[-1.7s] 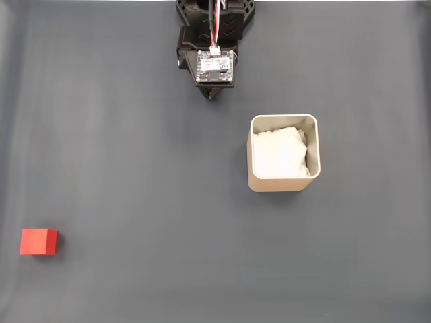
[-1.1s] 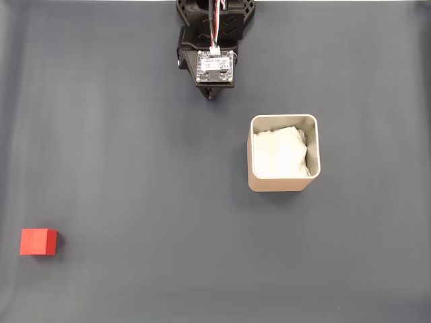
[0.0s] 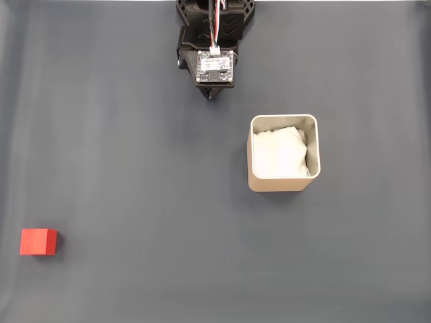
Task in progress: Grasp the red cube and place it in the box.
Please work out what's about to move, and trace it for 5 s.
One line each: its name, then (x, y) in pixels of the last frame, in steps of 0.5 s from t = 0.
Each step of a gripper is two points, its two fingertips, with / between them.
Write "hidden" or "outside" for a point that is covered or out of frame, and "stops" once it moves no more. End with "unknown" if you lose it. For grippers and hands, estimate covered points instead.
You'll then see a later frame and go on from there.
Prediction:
black gripper: (209, 98)/(211, 99) (207, 107)/(211, 108) (206, 116)/(210, 117) (184, 125)/(189, 127) (129, 135)/(134, 140) (74, 155)/(81, 162) (38, 183)/(56, 196) (13, 203)/(48, 226) (6, 211)/(65, 243) (12, 219)/(76, 248) (19, 225)/(81, 254)

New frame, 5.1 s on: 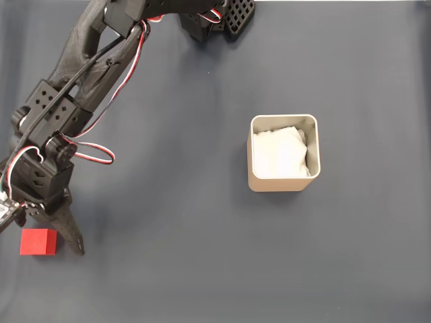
red cube: (38, 242) (38, 242) (38, 242) (36, 237) (59, 212) (81, 188) (112, 163) (174, 134) (207, 130) (236, 129) (256, 139)
beige box with white lining: (284, 153) (284, 153) (284, 153) (284, 153) (284, 153) (284, 153) (284, 153) (284, 153) (284, 153) (284, 153) (293, 153)
black gripper: (21, 225)/(82, 254) (17, 229)/(77, 260) (17, 233)/(74, 264) (17, 236)/(40, 258) (41, 214)/(66, 231) (65, 192)/(93, 205) (96, 169)/(127, 178) (156, 143)/(193, 149) (192, 142)/(227, 142) (222, 144)/(257, 139) (242, 154)/(276, 146)

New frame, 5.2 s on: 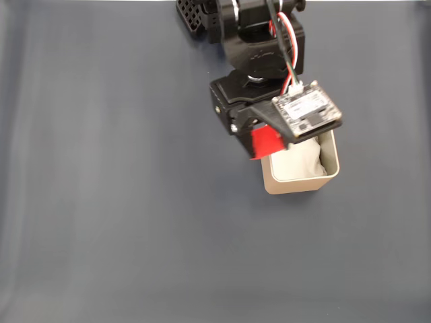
red cube: (267, 142) (284, 135) (290, 136) (297, 136) (302, 136) (306, 135) (309, 134) (307, 132) (295, 148) (289, 161) (289, 161)
black gripper: (253, 157)/(287, 148) (271, 152)/(304, 140) (279, 153)/(312, 140) (287, 154)/(319, 139) (294, 154)/(325, 140) (297, 153)/(329, 139) (299, 151)/(331, 137) (297, 150)/(329, 136) (293, 153)/(333, 126) (288, 157)/(333, 122) (284, 156)/(327, 130)

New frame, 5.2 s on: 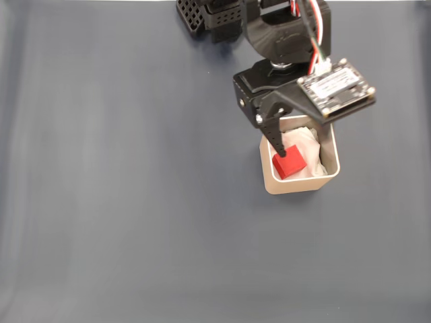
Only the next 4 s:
black gripper: (283, 156)/(325, 133) (223, 157)/(228, 156) (182, 137)/(187, 139) (191, 117)/(196, 120) (201, 112)/(205, 114) (204, 110)/(208, 111) (210, 99)/(213, 100) stops

